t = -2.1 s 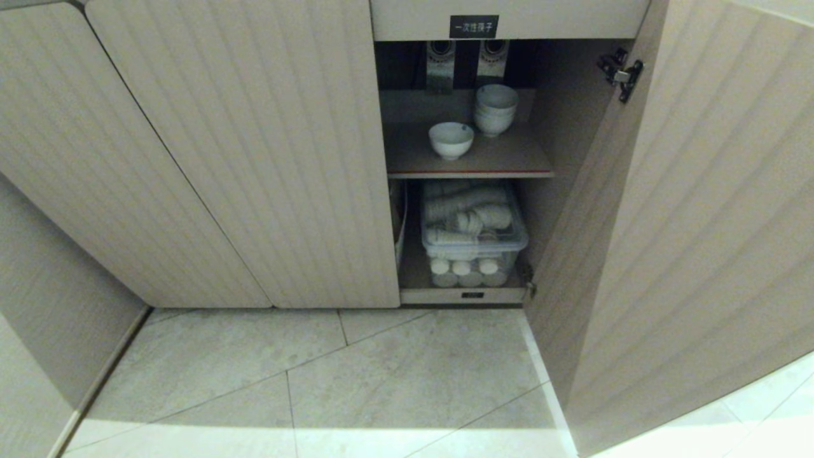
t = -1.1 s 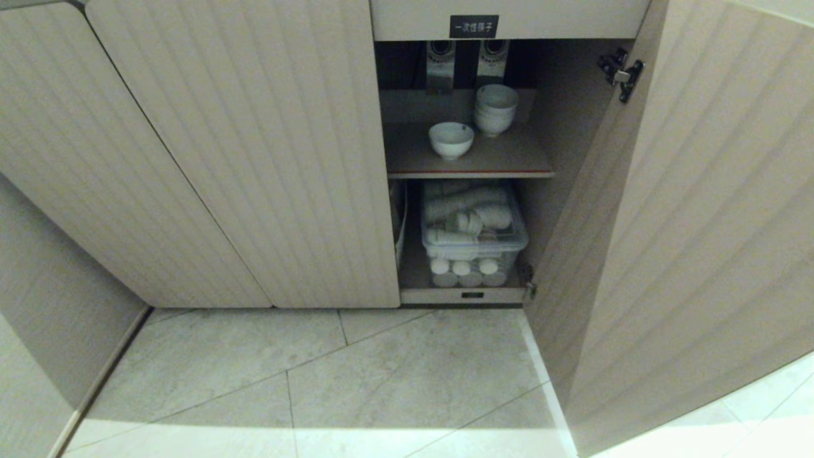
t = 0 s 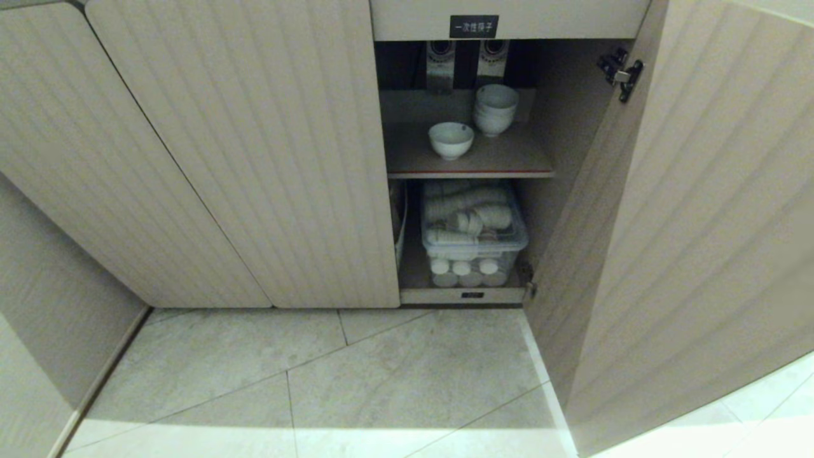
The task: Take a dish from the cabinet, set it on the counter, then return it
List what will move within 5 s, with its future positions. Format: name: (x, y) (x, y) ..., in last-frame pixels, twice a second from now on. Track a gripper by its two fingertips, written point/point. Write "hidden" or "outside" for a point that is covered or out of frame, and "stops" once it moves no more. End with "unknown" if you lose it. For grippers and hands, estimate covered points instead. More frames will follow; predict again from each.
small white bowl: (450, 140) (450, 140) (450, 140) (451, 140) (463, 139) (490, 139) (517, 140) (524, 140) (524, 140) (525, 141) (534, 157)

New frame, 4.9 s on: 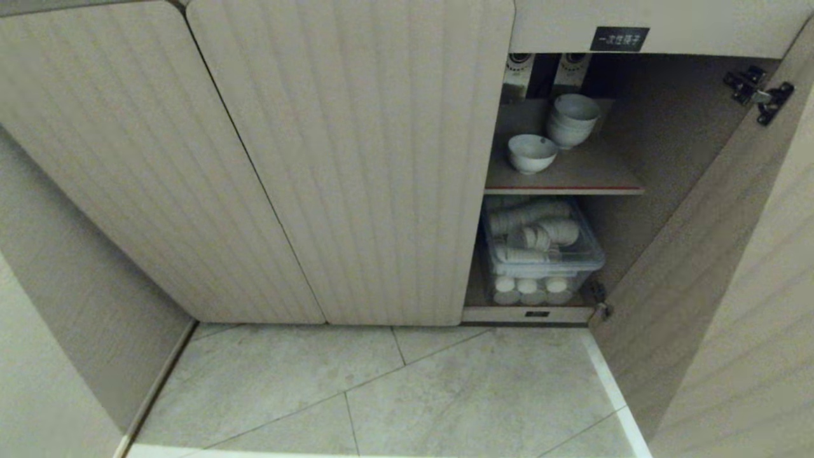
small white bowl: (532, 154) (546, 178) (558, 198) (570, 217) (574, 224) stops
robot's right gripper: outside outside outside outside outside outside outside outside outside (732, 447)/(733, 444) (714, 429)/(715, 427)

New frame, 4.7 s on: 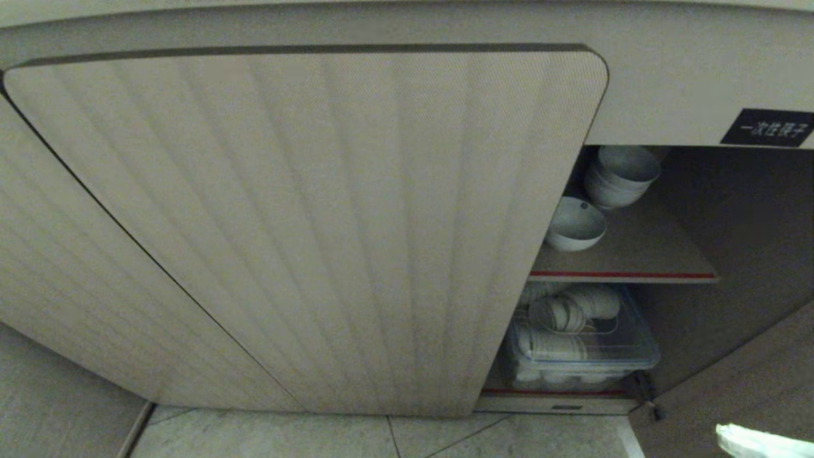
robot's right gripper: (723, 436)/(724, 434) (713, 428)/(714, 426) (711, 441)/(712, 438) (711, 455)/(712, 452) outside (715, 456)/(716, 455) (718, 448)/(720, 447) (710, 412)/(712, 410) (689, 375)/(691, 374) (677, 347)/(679, 346) (673, 319)/(675, 319)

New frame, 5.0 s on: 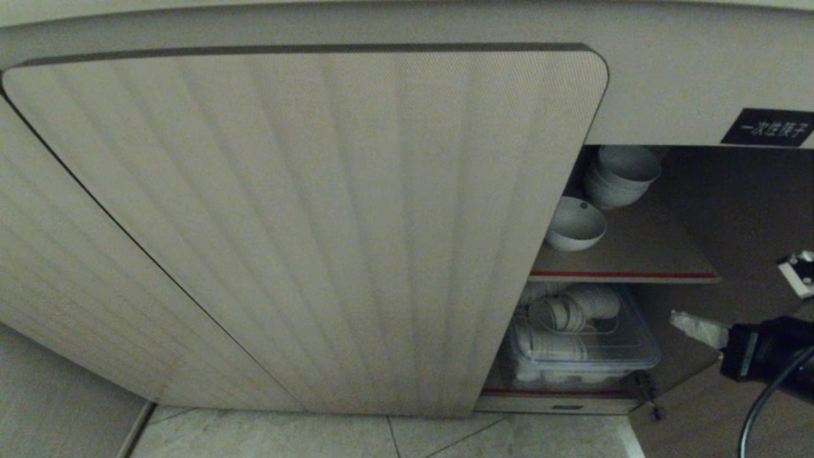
robot's right gripper: (673, 319)/(675, 319) (661, 286)/(663, 286) (649, 269)/(650, 270) (627, 250)/(629, 251) (629, 237)/(631, 238) (620, 230)/(622, 230) (620, 222)/(622, 222) (618, 222)/(619, 223) (615, 223)/(619, 224) (599, 216)/(634, 222) (591, 218)/(638, 227)

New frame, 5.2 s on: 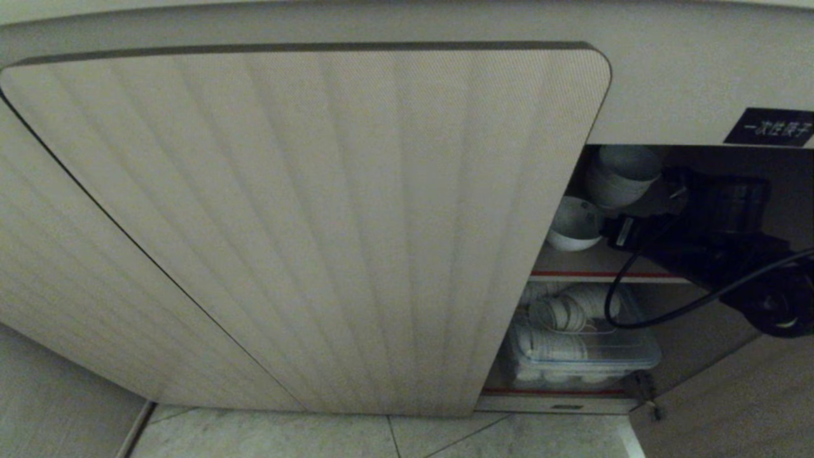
robot's right gripper: (589, 219)/(638, 228) (586, 223)/(638, 233) (584, 227)/(638, 237) (582, 230)/(636, 239) (579, 224)/(632, 235) (577, 224)/(630, 237) (577, 228)/(630, 240) (576, 234)/(629, 246) (573, 236)/(625, 249) stops

